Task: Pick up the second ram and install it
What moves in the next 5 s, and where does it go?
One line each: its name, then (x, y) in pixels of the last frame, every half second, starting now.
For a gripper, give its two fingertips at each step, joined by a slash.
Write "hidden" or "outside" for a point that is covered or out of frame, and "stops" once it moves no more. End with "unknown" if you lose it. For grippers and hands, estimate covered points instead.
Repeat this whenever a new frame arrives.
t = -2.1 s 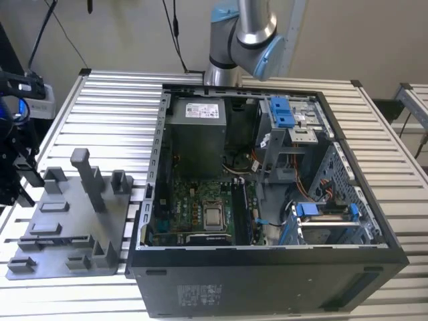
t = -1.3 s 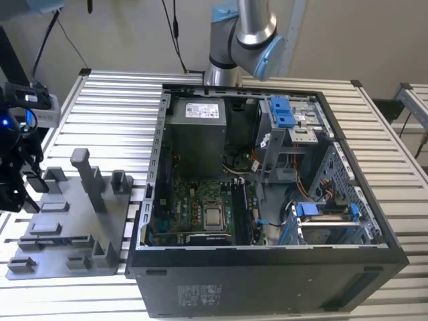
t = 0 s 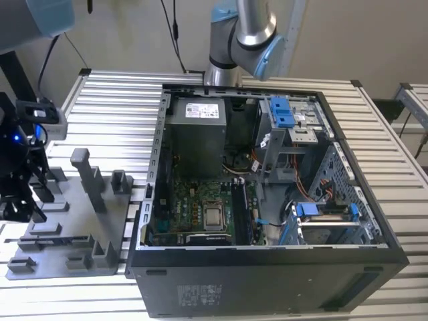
black robot gripper: (43, 221)/(51, 201) (45, 224)/(53, 204) (47, 228)/(55, 208) (49, 231)/(56, 212) (50, 234)/(57, 215) (51, 237)/(57, 218) (51, 240)/(57, 220) (51, 243)/(58, 223) (52, 246)/(59, 226) (52, 249)/(59, 229) (53, 252)/(59, 232)

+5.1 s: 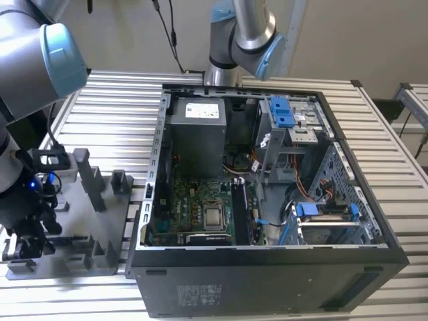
RAM stick: (55, 241) (55, 241) (55, 241) (55, 242) (54, 240) (51, 236) (49, 232) (46, 226) (42, 220) (40, 218) (36, 212)
black robot gripper: (53, 252)/(60, 232) (54, 251)/(60, 235) (54, 246)/(58, 237) (55, 244)/(57, 238) (54, 241)/(56, 237) (51, 237)/(53, 233) (49, 233)/(51, 229) (45, 227)/(47, 223) (41, 221)/(43, 217) (39, 219)/(41, 215) (35, 213)/(38, 209)

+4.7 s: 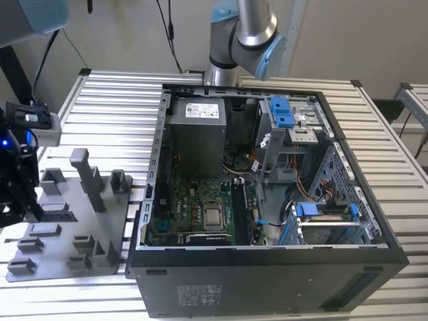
RAM stick: (39, 217) (34, 208) (27, 199) (21, 188) (13, 177) (5, 165) (2, 150) (0, 141) (1, 141) (2, 141) (5, 141)
black robot gripper: (39, 218)/(41, 214) (33, 209)/(35, 205) (26, 200)/(29, 196) (19, 189)/(21, 185) (10, 178)/(13, 174) (1, 166)/(4, 162) outside outside outside outside (1, 142)/(3, 138)

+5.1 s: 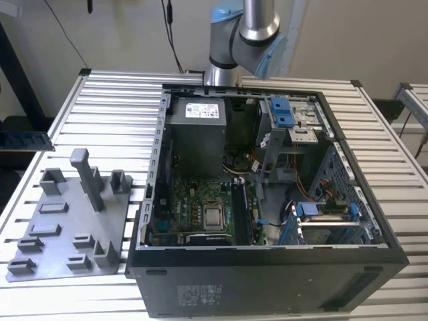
RAM stick: (7, 141) (18, 141) (29, 141) (40, 141) (50, 141) (60, 141) (68, 141) (77, 141) (86, 141) (94, 141) (103, 141)
black robot gripper: (2, 142)/(5, 138) (13, 143)/(16, 138) (24, 143)/(27, 138) (34, 143)/(38, 138) (45, 143)/(48, 138) (55, 143)/(58, 138) (64, 143)/(67, 138) (73, 143)/(76, 138) (81, 144)/(85, 138) (90, 144)/(94, 138) (99, 144)/(102, 138)

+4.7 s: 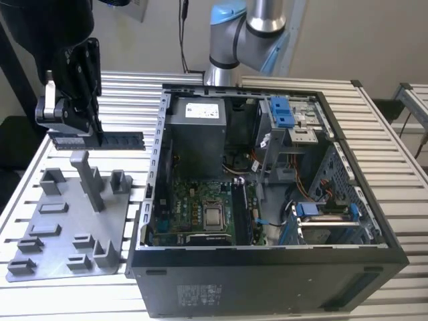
RAM stick: (98, 141) (106, 141) (113, 141) (121, 141) (130, 141) (140, 141) (150, 141) (159, 141) (168, 141) (178, 141) (188, 141)
black robot gripper: (94, 144)/(97, 138) (102, 144)/(105, 138) (110, 144)/(113, 138) (118, 144)/(121, 138) (127, 144)/(130, 138) (137, 144)/(139, 138) (146, 144)/(148, 138) (156, 144)/(158, 138) (167, 144)/(168, 138) (177, 144)/(177, 138) (187, 144)/(188, 138)

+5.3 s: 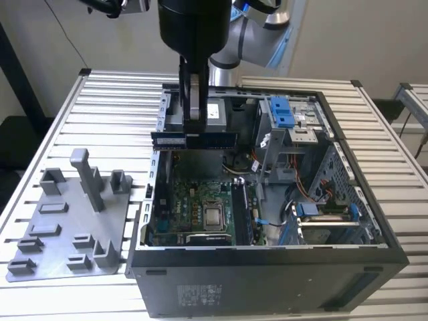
RAM stick: (194, 141) (204, 141) (215, 141) (227, 141) (238, 141) (249, 141) (261, 141) (265, 141) (267, 140) (270, 139) (272, 139)
black robot gripper: (195, 144)/(195, 138) (205, 144)/(205, 138) (216, 144)/(216, 138) (227, 144)/(227, 138) (239, 144)/(238, 138) (250, 144)/(249, 138) (262, 144)/(261, 138) (266, 143)/(265, 138) (269, 143)/(267, 137) (271, 142)/(269, 137) (273, 142)/(271, 136)

